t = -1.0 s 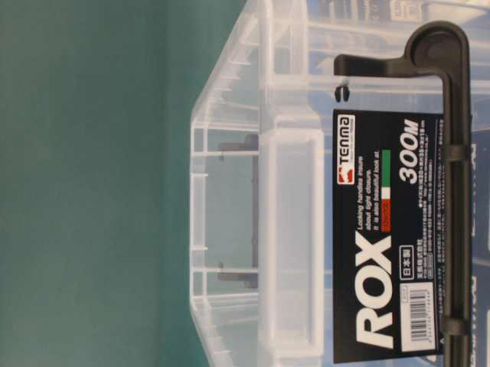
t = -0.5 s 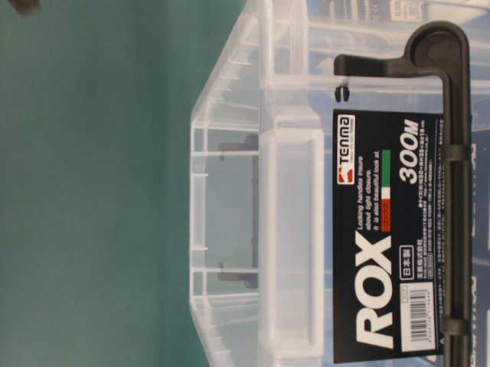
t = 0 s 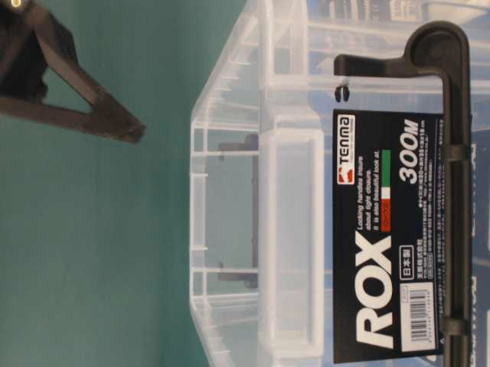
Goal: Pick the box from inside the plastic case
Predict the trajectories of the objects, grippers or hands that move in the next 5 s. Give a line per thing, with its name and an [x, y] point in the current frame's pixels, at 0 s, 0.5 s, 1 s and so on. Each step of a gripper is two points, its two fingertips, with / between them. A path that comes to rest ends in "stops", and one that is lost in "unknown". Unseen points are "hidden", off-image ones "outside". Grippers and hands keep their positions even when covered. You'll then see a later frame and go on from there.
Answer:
black robot gripper: [139, 140]/[145, 128] [231, 187]/[235, 177] [293, 188]/[286, 179] [355, 190]/[338, 181] [395, 193]/[374, 184] [404, 198]/[388, 190] [277, 189]/[272, 180] [132, 178]/[138, 167] outside outside outside

